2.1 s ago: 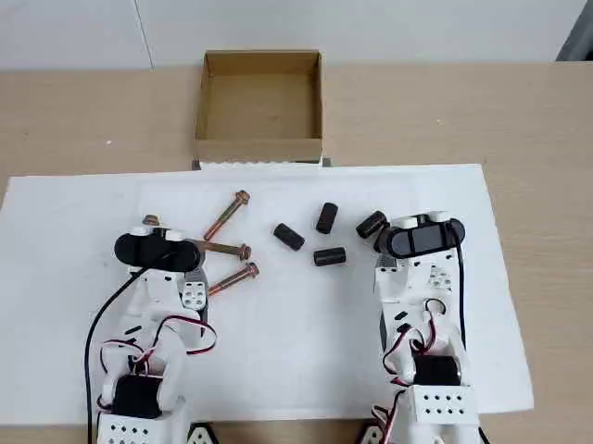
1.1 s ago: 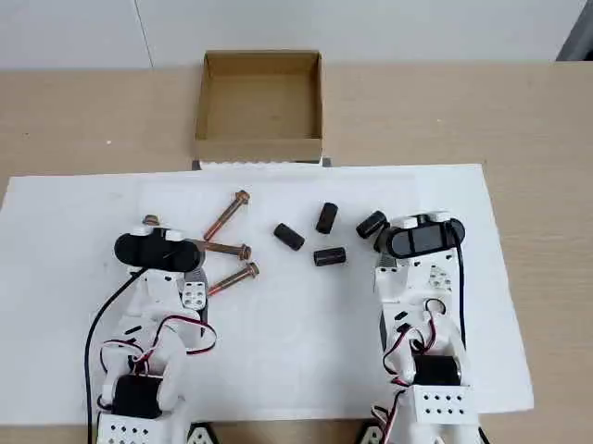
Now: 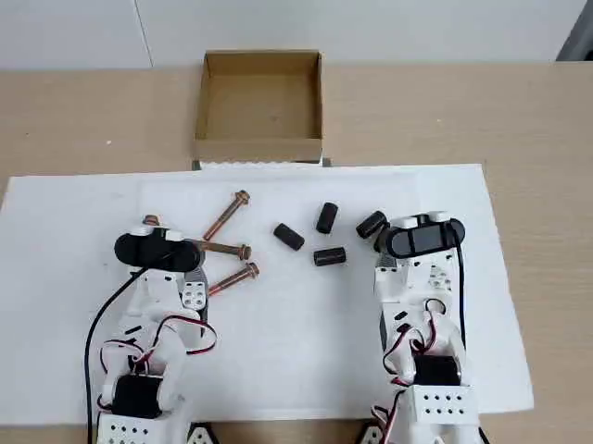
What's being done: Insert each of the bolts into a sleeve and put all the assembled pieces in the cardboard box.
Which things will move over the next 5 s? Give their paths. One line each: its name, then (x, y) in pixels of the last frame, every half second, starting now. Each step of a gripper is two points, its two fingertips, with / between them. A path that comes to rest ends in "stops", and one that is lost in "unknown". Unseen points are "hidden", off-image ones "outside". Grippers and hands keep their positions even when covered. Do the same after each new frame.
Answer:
left gripper: (183, 252)/(176, 251) (185, 248)/(178, 247) (187, 244)/(180, 243) (180, 235)/(172, 234) (156, 225)/(148, 225) (140, 233)/(133, 233) (146, 242)/(137, 241) stops
right gripper: (389, 244)/(397, 243) (390, 238)/(397, 236) (390, 231)/(397, 229) (394, 226)/(401, 224) (405, 226)/(413, 226) (404, 223)/(415, 225) (389, 223)/(409, 228) (380, 226)/(406, 233) (370, 228)/(400, 236) (372, 233)/(396, 237) (375, 229)/(396, 232)

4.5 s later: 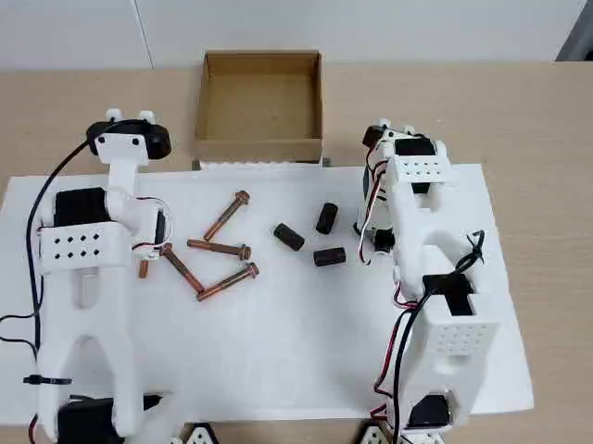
copper-colored flange bolt: (227, 215) (227, 215) (227, 215) (227, 215) (227, 215) hidden hidden hidden (212, 190) (208, 184) (209, 172)
black cylindrical sleeve: (385, 237) (386, 233) (393, 216) (395, 220) (398, 223) (398, 223) (398, 223) (398, 223) hidden hidden hidden
left gripper: (146, 242)/(137, 241) (147, 241)/(136, 240) (158, 232)/(139, 229) (198, 218)/(177, 213) (237, 203)/(215, 196) (235, 202)/(217, 196) (232, 201)/(219, 196) (228, 198)/(219, 194) (219, 189)/(210, 185) (213, 178)/(203, 176) (214, 162)/(203, 163)
right gripper: (372, 233)/(396, 237) (375, 229)/(396, 232) (382, 214)/(404, 215) (385, 218)/(407, 218) (388, 223)/(410, 220) (388, 223)/(410, 220) (388, 223)/(410, 220) (392, 222)/(413, 219) (410, 218)/(431, 216) (399, 228)/(420, 226) (341, 233)/(361, 226)

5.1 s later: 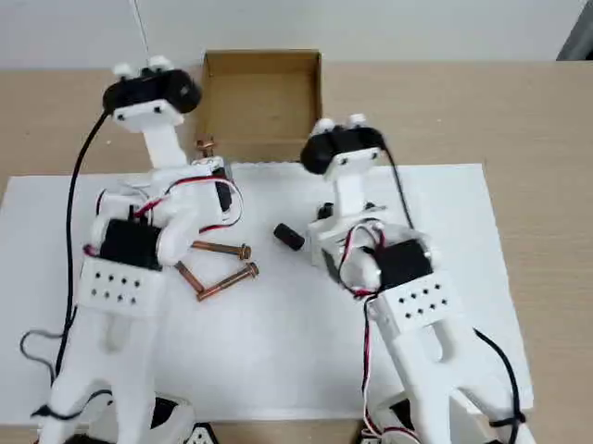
copper-colored flange bolt: (209, 169) (211, 174) (212, 179) (232, 201) (244, 214) (253, 230) (262, 253) (272, 270) (275, 272) (302, 254) (322, 233)
black cylindrical sleeve: hidden hidden (288, 240) (281, 256) (277, 261) (276, 267) (272, 274) (275, 276) (276, 276) (303, 258) (323, 237)
left gripper: (215, 158)/(203, 160) (215, 161)/(203, 165) (216, 164)/(203, 169) (237, 186)/(224, 192) (248, 199)/(235, 204) (257, 215)/(243, 219) (271, 239)/(253, 240) (279, 254)/(258, 247) (266, 229)/(234, 224) (202, 223)/(189, 223) (183, 249)/(175, 249)
right gripper: (327, 233)/(347, 226) (302, 238)/(322, 229) (277, 242)/(297, 232) (270, 261)/(290, 249) (266, 268)/(286, 255) (264, 273)/(285, 261) (263, 279)/(283, 267) (264, 280)/(285, 268) (265, 279)/(285, 267) (292, 260)/(313, 249) (312, 236)/(333, 229)

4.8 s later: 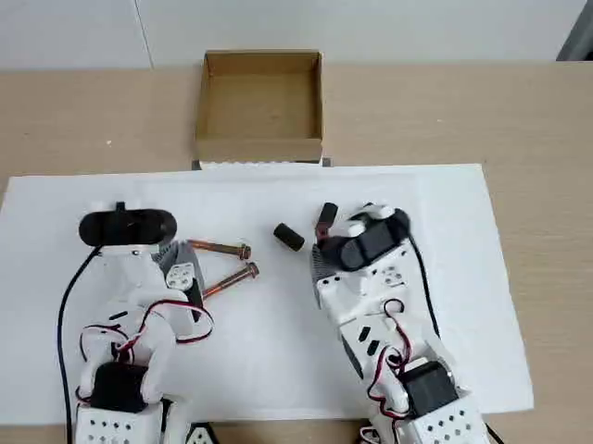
copper-colored flange bolt: (326, 247) (317, 213) (299, 160) (281, 107) hidden hidden hidden (307, 105) stops
black cylindrical sleeve: (327, 251) (318, 216) (300, 163) (282, 110) hidden hidden hidden (309, 108) stops
left gripper: (184, 241)/(177, 241) (181, 261)/(173, 260) stops
right gripper: (316, 250)/(337, 242) (305, 216)/(327, 208) (288, 164)/(309, 156) (271, 112)/(292, 104) (278, 116)/(301, 106) (284, 119)/(310, 109) (290, 123)/(319, 112) (312, 143)/(342, 140) (337, 175)/(366, 182) (345, 196)/(372, 209) (349, 206)/(373, 220)

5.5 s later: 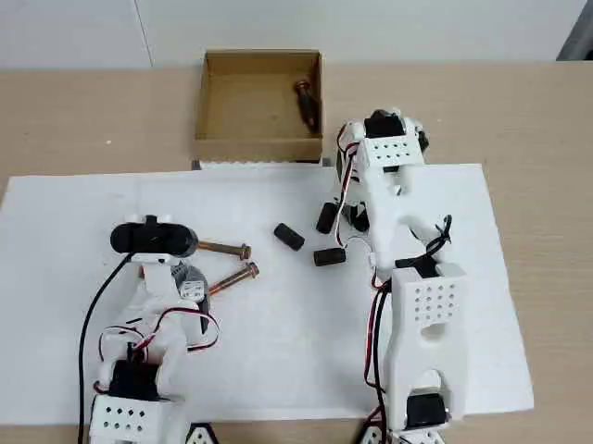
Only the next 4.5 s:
left gripper: (183, 265)/(176, 264) (183, 265)/(176, 264) (183, 248)/(175, 248) (180, 229)/(172, 229) (177, 224)/(170, 223) (189, 257)/(179, 253) (228, 285)/(209, 264) (244, 284)/(221, 259) (242, 287)/(223, 262) (236, 282)/(226, 269)
right gripper: (352, 215)/(374, 228) (359, 207)/(378, 221) (367, 171)/(387, 183) (372, 185)/(393, 192) (373, 237)/(395, 241) (371, 265)/(392, 267) stops

